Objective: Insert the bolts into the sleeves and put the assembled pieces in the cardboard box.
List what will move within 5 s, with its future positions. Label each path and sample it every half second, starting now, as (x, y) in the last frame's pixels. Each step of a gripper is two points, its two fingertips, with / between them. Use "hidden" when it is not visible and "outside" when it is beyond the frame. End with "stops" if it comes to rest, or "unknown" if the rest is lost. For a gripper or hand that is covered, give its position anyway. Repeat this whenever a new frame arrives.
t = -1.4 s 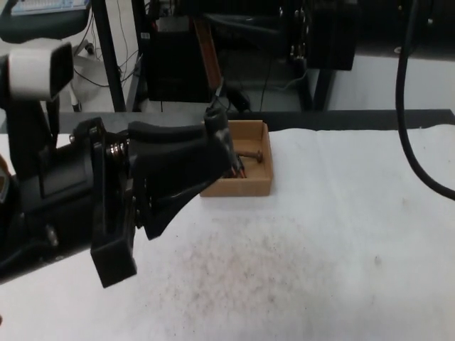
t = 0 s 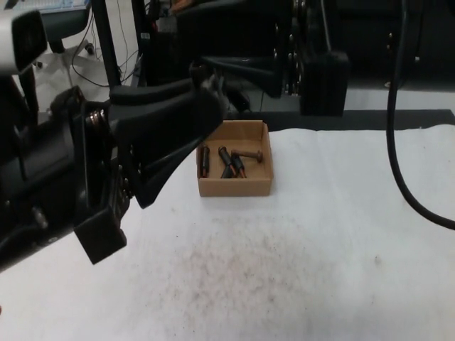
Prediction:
rusty bolt: (196, 60) (208, 99) (211, 159) (221, 145) (233, 136) (228, 150) (221, 152) (216, 154) stops
black sleeve: (209, 93) (212, 105) (209, 155) (221, 141) (234, 133) (229, 149) (221, 153) (216, 156) stops
left gripper: (220, 109)/(200, 85) (223, 117)/(203, 93) (219, 163)/(209, 147) (228, 144)/(220, 138) (240, 132)/(229, 131) (246, 135)/(228, 143) (237, 110)/(215, 120) (216, 79)/(198, 83) (132, 187)/(129, 178) (99, 249)/(97, 239) (82, 292)/(78, 283)
right gripper: (181, 40)/(177, 16) (180, 47)/(174, 21) (189, 20)/(184, 9) (255, 31)/(253, 20) (345, 62)/(346, 42) (381, 87)/(382, 66) (383, 122)/(384, 103) (386, 161)/(386, 144) outside outside (427, 305)/(431, 293)

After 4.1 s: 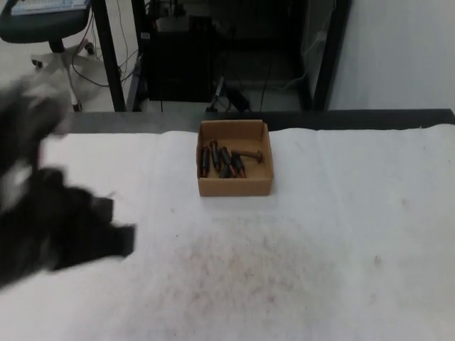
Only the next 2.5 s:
left gripper: (112, 215)/(112, 203) (96, 258)/(93, 248) (79, 300)/(74, 292) (75, 316)/(71, 309) (75, 325)/(71, 318) (75, 335)/(71, 327)
right gripper: outside outside (427, 305)/(431, 293) (424, 313)/(428, 300) (421, 322)/(425, 309) (418, 331)/(422, 318)

